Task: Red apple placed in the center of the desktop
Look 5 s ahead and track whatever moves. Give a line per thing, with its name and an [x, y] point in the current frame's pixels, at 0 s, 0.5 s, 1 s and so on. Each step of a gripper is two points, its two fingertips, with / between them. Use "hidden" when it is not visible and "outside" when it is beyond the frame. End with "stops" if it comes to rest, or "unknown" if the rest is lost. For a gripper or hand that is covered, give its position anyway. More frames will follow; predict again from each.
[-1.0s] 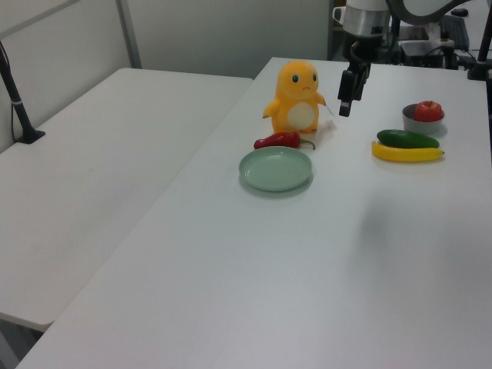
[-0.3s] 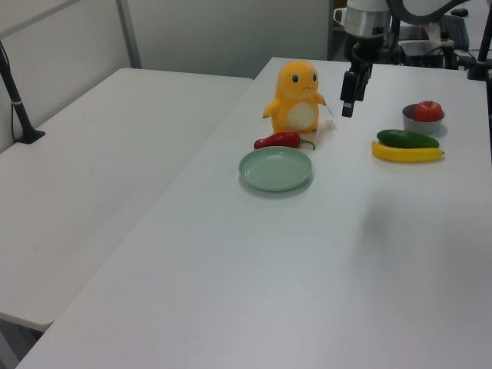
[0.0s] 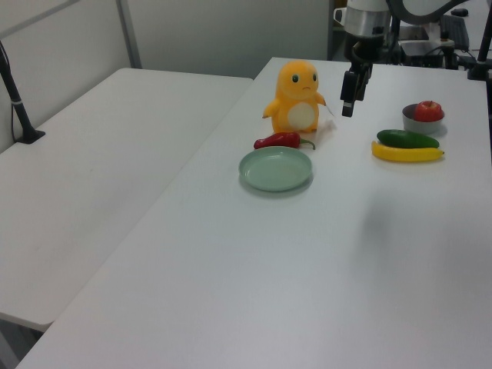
red apple: [427, 114] [427, 114] [427, 114] [427, 114] [427, 114] [427, 114] [427, 114] [427, 114] [427, 113] [425, 110] [419, 102]
gripper: [358, 101]/[347, 116] [358, 101]/[347, 116] [363, 98]/[351, 112] [396, 67]/[380, 79] [426, 62]/[406, 72] [446, 67]/[425, 76] [443, 85]/[424, 97] [440, 97]/[422, 110] [437, 106]/[421, 118] [435, 107]/[421, 118] [428, 96]/[414, 107]

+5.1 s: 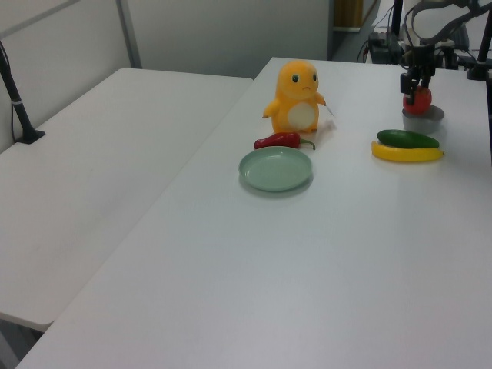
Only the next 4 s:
red apple: [417, 101] [384, 91] [356, 116] [353, 154] [348, 165] [343, 168] [342, 170] stops
gripper: [424, 93]/[411, 103] [391, 84]/[379, 96] [360, 110]/[350, 123] [356, 146]/[349, 160] [355, 158]/[348, 173] [347, 161]/[338, 175] [348, 157]/[337, 175] [345, 151]/[333, 170] [342, 118]/[328, 134]

